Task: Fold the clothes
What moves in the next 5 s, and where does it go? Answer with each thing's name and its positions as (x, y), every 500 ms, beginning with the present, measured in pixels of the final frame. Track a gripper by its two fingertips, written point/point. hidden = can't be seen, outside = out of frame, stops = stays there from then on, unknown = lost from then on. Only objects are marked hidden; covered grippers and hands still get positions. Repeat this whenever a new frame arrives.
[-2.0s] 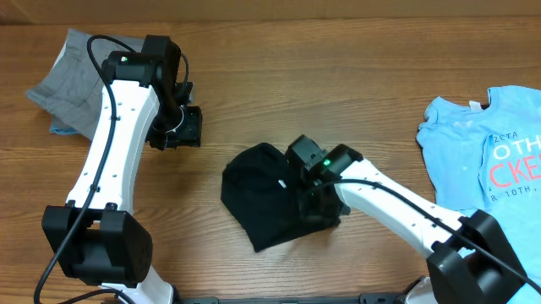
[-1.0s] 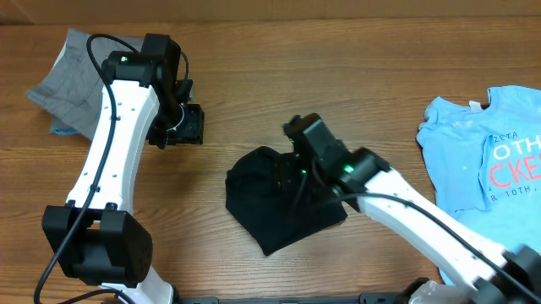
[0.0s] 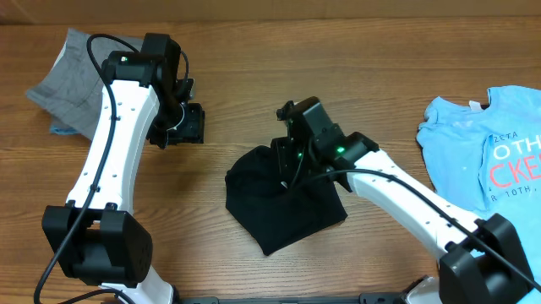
folded black garment: (283, 199) (285, 196) (287, 192) (292, 185) (297, 179) (303, 179) (320, 186) (334, 191) stops
robot's left gripper: (177, 142)/(201, 141) (177, 140)/(202, 139) (177, 139)/(202, 138) (177, 139)/(203, 137) (177, 138)/(203, 137) (177, 136)/(204, 135) (179, 136)/(206, 135) (178, 136)/(208, 134) (234, 135)/(248, 139) (282, 175)/(297, 187) (285, 171)/(296, 181)
robot's right gripper: (270, 157)/(281, 154) (259, 167)/(264, 166) (294, 140)/(294, 140) (332, 139)/(338, 139) (322, 186)/(337, 187) (321, 208)/(321, 208) (350, 208)/(353, 209) (370, 204)/(381, 209) (372, 188)/(373, 188) (378, 229)/(378, 229) (364, 211)/(364, 211)

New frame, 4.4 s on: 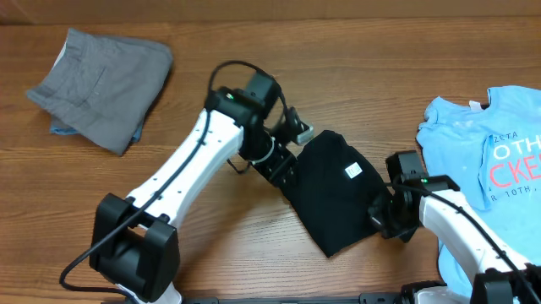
folded black garment: (336, 191) (335, 192) (335, 194) (335, 195) (334, 195) (334, 195) (328, 191) (322, 187) (330, 172) (337, 159) (338, 159)
robot's left gripper: (282, 171)/(295, 181) (282, 171)/(296, 183) (296, 165)/(303, 171) (286, 168)/(290, 169) (267, 152)/(281, 154) (275, 180)/(288, 186) (275, 169)/(276, 169) (247, 131)/(259, 133) (254, 135)/(271, 139) (260, 135)/(279, 141) (265, 138)/(287, 145)
robot's right gripper: (377, 227)/(377, 227) (370, 219)/(370, 219) (344, 223)/(346, 224) (358, 251)/(358, 251) (337, 234)/(354, 243) (332, 245)/(341, 250) (346, 255)/(346, 255) (341, 226)/(342, 226) (348, 214)/(349, 215) (373, 160)/(374, 161) (358, 170)/(360, 171)

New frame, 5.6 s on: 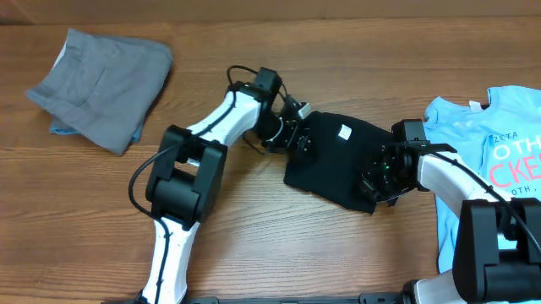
folded black garment: (340, 159) (346, 165) (316, 151) (187, 42) (110, 27) (104, 55) (99, 67) (96, 69) stops
robot's left gripper: (296, 153)/(317, 155) (335, 172)/(337, 172) (312, 161)/(314, 160) (171, 16)/(172, 15) (91, 25)/(92, 23) (105, 57)/(106, 55) (83, 91)/(93, 75) (55, 78)/(56, 77) (93, 109)/(100, 103) (65, 83)/(79, 72) (37, 83)/(79, 78)
robot's right gripper: (354, 190)/(355, 191) (355, 191)/(355, 191) (362, 188)/(362, 188) (367, 166)/(368, 166) (368, 168)/(368, 168) (368, 171)/(368, 171) (368, 170)/(368, 170) (368, 169)/(368, 169) (368, 169)/(368, 169) (368, 169)/(368, 170) (377, 137)/(385, 140)

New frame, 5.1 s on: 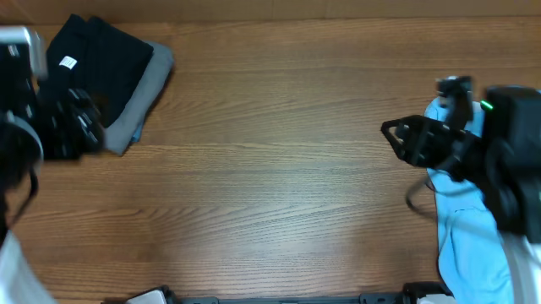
robot's left gripper: (41, 104)/(104, 101) (45, 192)/(127, 191) (48, 214)/(131, 211) (48, 214)/(131, 211) (48, 214)/(131, 211) (49, 214)/(131, 211) (49, 214)/(131, 211) (49, 214)/(131, 211) (66, 141)/(142, 150) (124, 160)/(181, 170) (152, 171)/(199, 181)
robot's right gripper: (382, 131)/(395, 133) (392, 199)/(435, 183) (389, 208)/(431, 195) (393, 183)/(446, 154) (362, 204)/(404, 174) (352, 205)/(390, 181) stops

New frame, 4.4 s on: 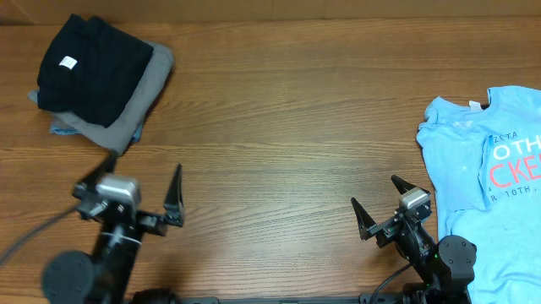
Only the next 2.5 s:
robot's left gripper: (117, 152)/(176, 163) (148, 169)/(196, 179) (157, 174)/(201, 184) stops

